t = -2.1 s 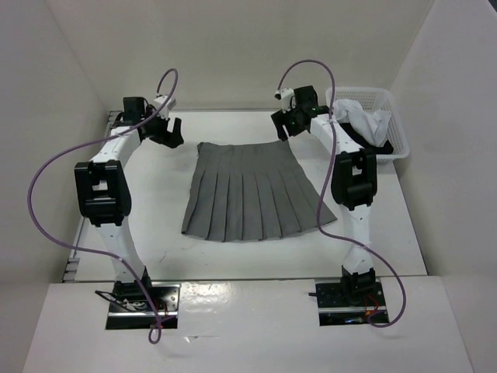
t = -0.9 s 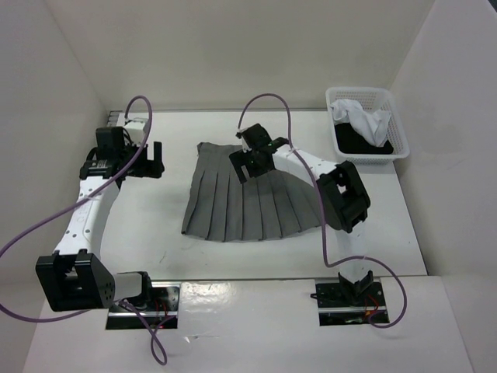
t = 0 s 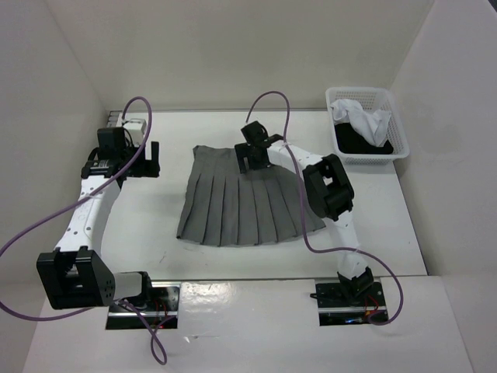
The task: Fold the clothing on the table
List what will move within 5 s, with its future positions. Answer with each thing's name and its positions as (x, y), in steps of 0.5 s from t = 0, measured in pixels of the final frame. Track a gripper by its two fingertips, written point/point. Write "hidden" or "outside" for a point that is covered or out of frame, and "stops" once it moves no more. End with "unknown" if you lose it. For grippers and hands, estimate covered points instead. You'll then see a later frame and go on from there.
grey pleated skirt: (243, 197) (242, 206) (240, 225) (240, 225) (240, 225) (240, 225) (242, 225) stops
robot's left gripper: (132, 166)/(159, 168) (133, 167)/(159, 169) (132, 167)/(159, 169) (164, 173)/(182, 178) (179, 179)/(187, 180) (184, 182)/(187, 183) (189, 177)/(190, 177) (192, 179)/(193, 179) stops
robot's right gripper: (245, 172)/(267, 167) (245, 180)/(267, 175) (235, 196)/(256, 187) (237, 166)/(260, 154) (275, 155)/(299, 149) (275, 156)/(297, 150) (277, 160)/(290, 155) (277, 164)/(285, 161) (279, 166)/(283, 164) (276, 168)/(280, 166) (277, 168)/(277, 168)

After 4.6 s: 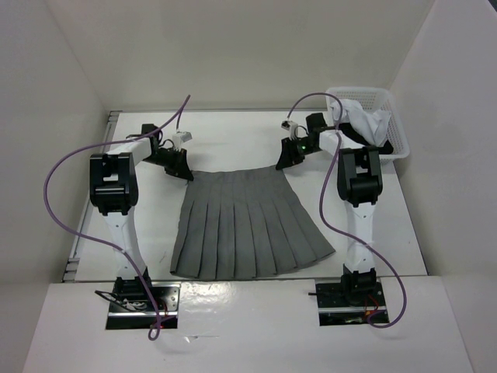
grey pleated skirt: (244, 225) (243, 222) (242, 204) (241, 187) (241, 183) (242, 202) (240, 211) (239, 211) (239, 211) (238, 210) (235, 207)
robot's left gripper: (193, 179)/(193, 179) (193, 174)/(194, 174) (191, 148)/(192, 148) (187, 133)/(188, 133) (184, 144)/(184, 145) (184, 184)/(184, 184) (173, 188)/(181, 201) (161, 172)/(175, 186) (139, 155)/(163, 160) (143, 177)/(167, 178) (143, 177)/(167, 178)
robot's right gripper: (276, 168)/(278, 167) (277, 166)/(277, 166) (276, 147)/(276, 147) (281, 134)/(281, 134) (285, 134)/(285, 134) (287, 174)/(287, 174) (281, 213)/(281, 212) (276, 246)/(274, 229) (240, 220)/(254, 205) (236, 221)/(255, 209) (232, 214)/(252, 203)

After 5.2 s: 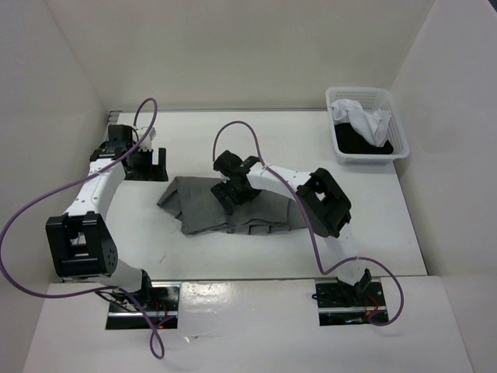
grey pleated skirt: (234, 205) (231, 203) (228, 201) (228, 200) (228, 201) (230, 201) (234, 198) (237, 193) stops
robot's left gripper: (143, 178)/(167, 178) (143, 178)/(167, 178) (155, 181)/(175, 185) (172, 190)/(186, 190) (179, 193)/(188, 192) (185, 203)/(185, 203) stops
robot's right gripper: (231, 213)/(250, 199) (232, 212)/(244, 193) (241, 200)/(249, 180) (244, 197)/(252, 177) (244, 197)/(252, 177) (243, 196)/(252, 176) (245, 182)/(256, 163) (279, 166)/(293, 152) (294, 171)/(307, 160) (295, 170)/(306, 163) (294, 171)/(303, 167)

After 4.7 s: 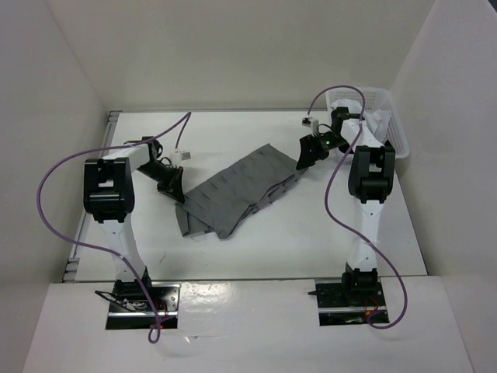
grey pleated skirt: (237, 192) (237, 192) (237, 192) (237, 192) (237, 192) (232, 190) (225, 201) (222, 207) (219, 212) (217, 213) (215, 212)
robot's right gripper: (296, 169)/(306, 163) (291, 173)/(299, 169) (287, 173)/(295, 170) (285, 174)/(291, 171) (287, 177)/(287, 177) (273, 162)/(273, 162) (243, 175)/(243, 175) (226, 197)/(226, 197) (207, 202)/(207, 202) (197, 214)/(197, 214) (184, 219)/(188, 210)

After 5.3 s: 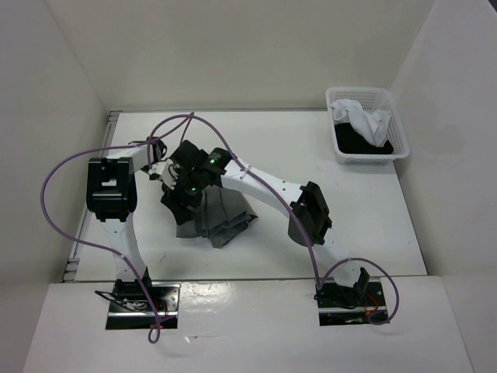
grey pleated skirt: (214, 211) (212, 211) (212, 211) (213, 212) (214, 213) (215, 214) (215, 214) (215, 214) (222, 214) (226, 212) (226, 211)
robot's left gripper: (189, 201)/(189, 201) (142, 181)/(160, 181) (176, 173)/(185, 176) (199, 204)/(203, 201) (200, 176)/(206, 180) (149, 170)/(170, 176) (141, 185)/(165, 189) (142, 187)/(165, 190) (143, 188)/(166, 191) (143, 187)/(166, 190) (108, 181)/(137, 181)
robot's right gripper: (178, 224)/(183, 208) (223, 204)/(230, 182) (281, 190)/(297, 172) (286, 191)/(303, 174) (285, 191)/(301, 174) (249, 205)/(252, 189) (233, 224)/(228, 212) (230, 228)/(224, 218) (238, 241)/(235, 237) (239, 224)/(236, 217) (323, 166)/(346, 156)

